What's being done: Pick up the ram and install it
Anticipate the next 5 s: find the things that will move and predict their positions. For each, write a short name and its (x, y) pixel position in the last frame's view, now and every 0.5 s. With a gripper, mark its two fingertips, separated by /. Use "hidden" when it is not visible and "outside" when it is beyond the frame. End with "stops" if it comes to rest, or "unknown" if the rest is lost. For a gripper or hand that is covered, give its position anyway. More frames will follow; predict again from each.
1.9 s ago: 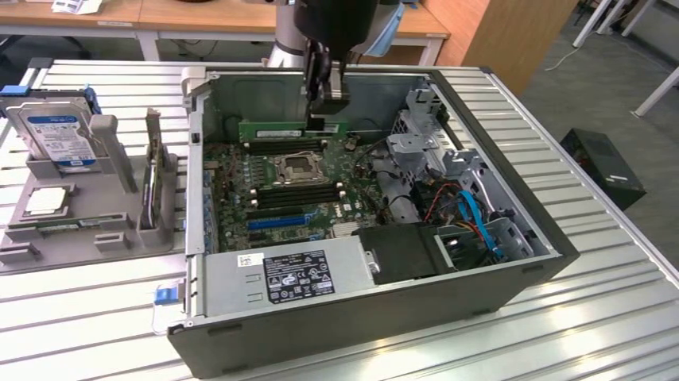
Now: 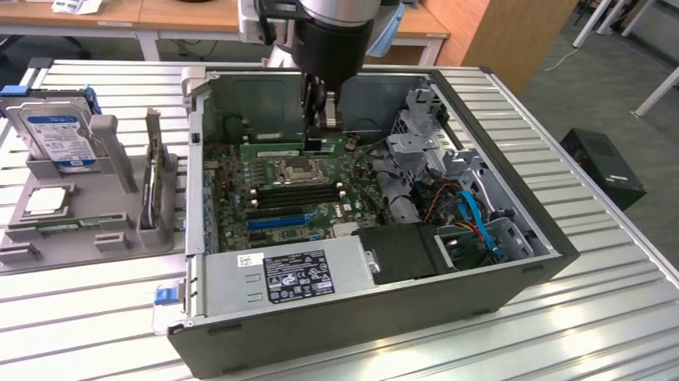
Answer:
green RAM stick: (293, 150) (293, 152) (293, 154) (293, 156) (295, 156) (302, 156) (307, 155) (307, 152) (307, 148) (307, 145) (306, 142)
robot gripper: (313, 150)/(314, 145) (313, 152)/(314, 146) (312, 153)/(313, 148) (312, 155)/(313, 149) (314, 155)/(315, 150) (321, 155)/(322, 150) (326, 154)/(327, 149) (325, 151)/(326, 146) (325, 148)/(326, 142) (325, 145)/(326, 139) (324, 142)/(325, 136)

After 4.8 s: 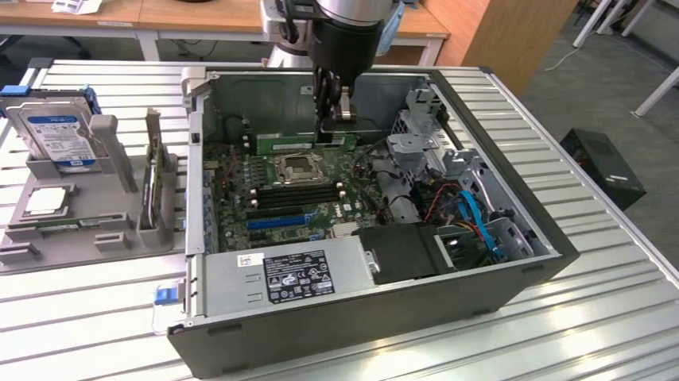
green RAM stick: (307, 143) (305, 140) (303, 138) (303, 138) (303, 138) (303, 138) (302, 138) (302, 142) (302, 147) (302, 151) (301, 156)

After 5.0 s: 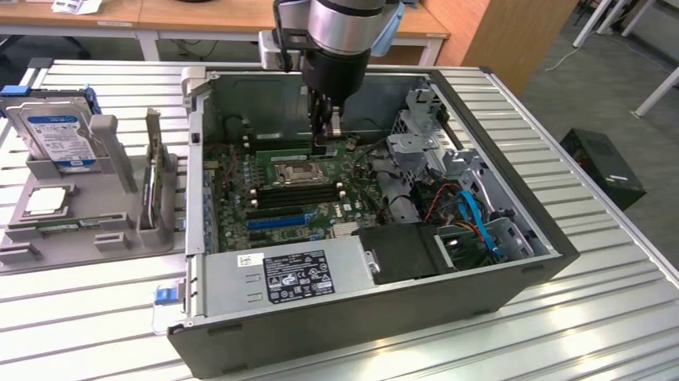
green RAM stick: (301, 156) (300, 159) (300, 163) (299, 166) (299, 170) (299, 172) (299, 174) (299, 175) stops
robot gripper: (319, 155)/(319, 149) (319, 158)/(319, 153) (318, 162)/(319, 157) (317, 166)/(318, 161) (316, 170)/(317, 164) (316, 171)/(317, 166) (316, 173)/(317, 167) (316, 174)/(317, 169) stops

